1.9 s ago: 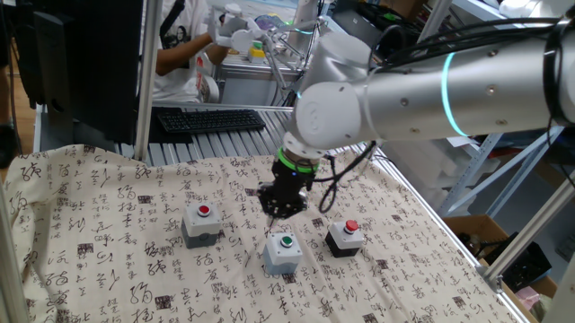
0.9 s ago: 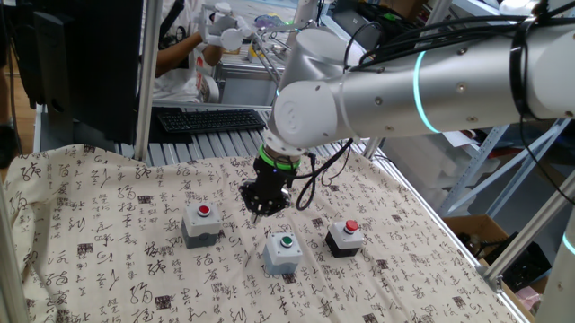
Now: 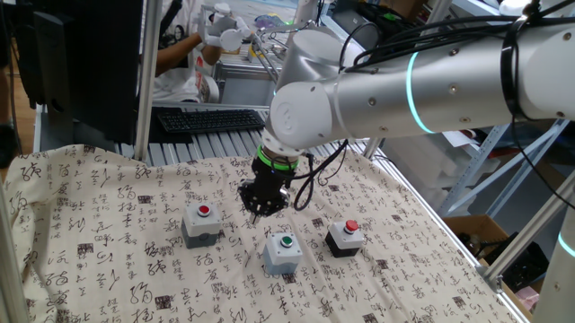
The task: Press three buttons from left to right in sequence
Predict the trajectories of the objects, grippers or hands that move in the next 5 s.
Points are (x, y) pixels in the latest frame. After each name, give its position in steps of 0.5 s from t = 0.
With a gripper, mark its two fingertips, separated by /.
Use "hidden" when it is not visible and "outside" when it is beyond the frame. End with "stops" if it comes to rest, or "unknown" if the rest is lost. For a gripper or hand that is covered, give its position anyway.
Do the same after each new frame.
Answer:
gripper: (252, 223)/(252, 223) (252, 223)/(252, 223) (252, 223)/(252, 223) (252, 223)/(252, 223) (251, 223)/(251, 223) (252, 223)/(252, 223) (252, 223)/(252, 223) (245, 223)/(245, 223) (232, 220)/(232, 220) (224, 215)/(224, 215) (213, 213)/(213, 213)

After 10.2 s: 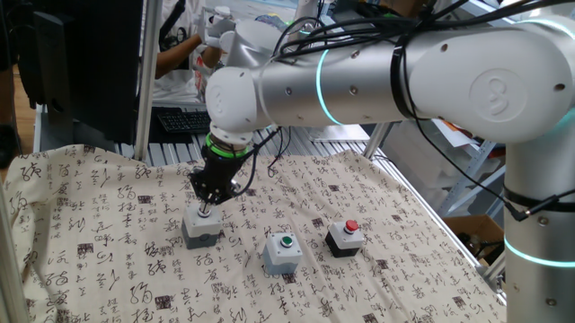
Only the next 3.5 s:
gripper: (204, 211)/(204, 211) (205, 212)/(205, 212) (205, 212)/(205, 212) (207, 211)/(207, 211) (209, 209)/(209, 209) (214, 205)/(214, 205) (232, 201)/(232, 201) (258, 205)/(258, 205)

